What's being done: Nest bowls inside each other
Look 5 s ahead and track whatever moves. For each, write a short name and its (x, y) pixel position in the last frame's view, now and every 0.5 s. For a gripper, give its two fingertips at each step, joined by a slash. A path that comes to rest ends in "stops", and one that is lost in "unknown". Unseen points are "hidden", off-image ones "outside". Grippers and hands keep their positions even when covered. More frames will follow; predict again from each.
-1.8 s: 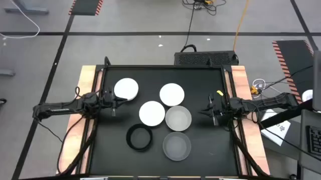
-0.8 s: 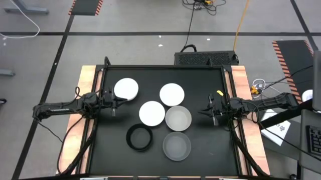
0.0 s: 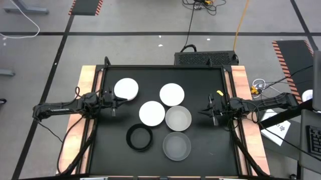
left gripper: (127, 99)/(127, 100) (127, 99)/(127, 100) (127, 99)/(127, 100) (127, 99)/(127, 100) (127, 97)/(127, 99) (127, 96)/(127, 97) (126, 95)/(126, 97) (125, 92)/(125, 96) (121, 83)/(123, 94) (118, 81)/(121, 96) (119, 82)/(122, 96)
right gripper: (199, 111)/(199, 112) (199, 111)/(199, 112) (199, 111)/(199, 112) (199, 111)/(199, 112) (199, 111)/(199, 112) (200, 108)/(200, 109) (201, 103)/(200, 106) (199, 99)/(199, 106) (199, 84)/(196, 94) (198, 78)/(194, 89) (197, 76)/(193, 87)

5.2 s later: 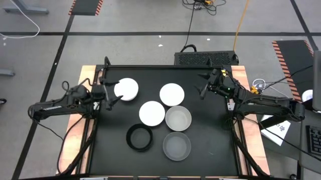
right gripper: (198, 74)/(194, 85) (195, 77)/(193, 89) (192, 77)/(191, 88) (188, 77)/(188, 87) (185, 77)/(186, 87) (185, 77)/(186, 84) (186, 78)/(187, 85) (180, 80)/(177, 87) stops

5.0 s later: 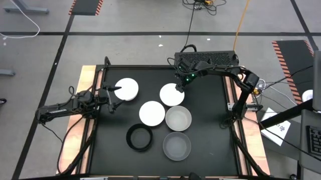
white bowl: (172, 94) (172, 94) (172, 94) (172, 94) (172, 94) (176, 96) (174, 93) (173, 88) (180, 84) (175, 89) (176, 103)
right gripper: (178, 82)/(176, 88) (178, 82)/(176, 88) (178, 84)/(177, 86) (178, 84)/(178, 86) (179, 84)/(178, 86) (179, 87)/(178, 88) (178, 82)/(177, 84) (178, 77)/(177, 78) (183, 73)/(182, 74) (180, 77)/(179, 78) (178, 89)/(177, 90)

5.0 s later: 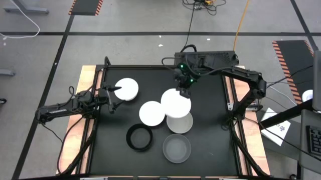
white bowl: (176, 103) (176, 111) (179, 109) (181, 113) (180, 116) (179, 118) (180, 116) (181, 118) stops
right gripper: (178, 89)/(177, 90) (178, 96)/(177, 97) (181, 94)/(180, 96) (184, 99)/(183, 100) (183, 102)/(182, 104) (183, 104)/(182, 105) (185, 103)/(184, 105) (186, 105)/(185, 107) stops

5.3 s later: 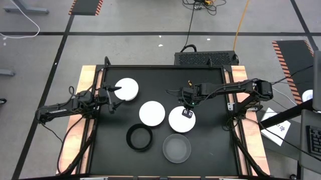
right gripper: (187, 107)/(186, 109) (186, 105)/(185, 107) (186, 105)/(184, 109) (186, 103)/(184, 109) (184, 98)/(184, 103) (185, 95)/(185, 100) (191, 101)/(191, 103) (195, 106)/(195, 107) (196, 108)/(196, 109) (197, 105)/(197, 106) (197, 102)/(197, 103)

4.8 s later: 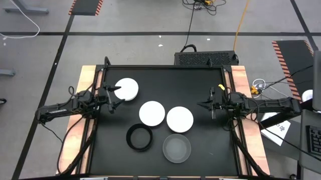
white bowl: (126, 89) (126, 89) (126, 89) (126, 89) (126, 89) (126, 89) (126, 89) (126, 89) (126, 88) (124, 86) (127, 83)
left gripper: (121, 87)/(125, 100) (120, 85)/(125, 97) (116, 79)/(124, 88) (125, 78)/(132, 87) (125, 81)/(131, 90) (120, 85)/(124, 95) (116, 88)/(121, 98) (116, 90)/(119, 98) (117, 92)/(119, 97) (118, 94)/(119, 95) (120, 92)/(120, 93)

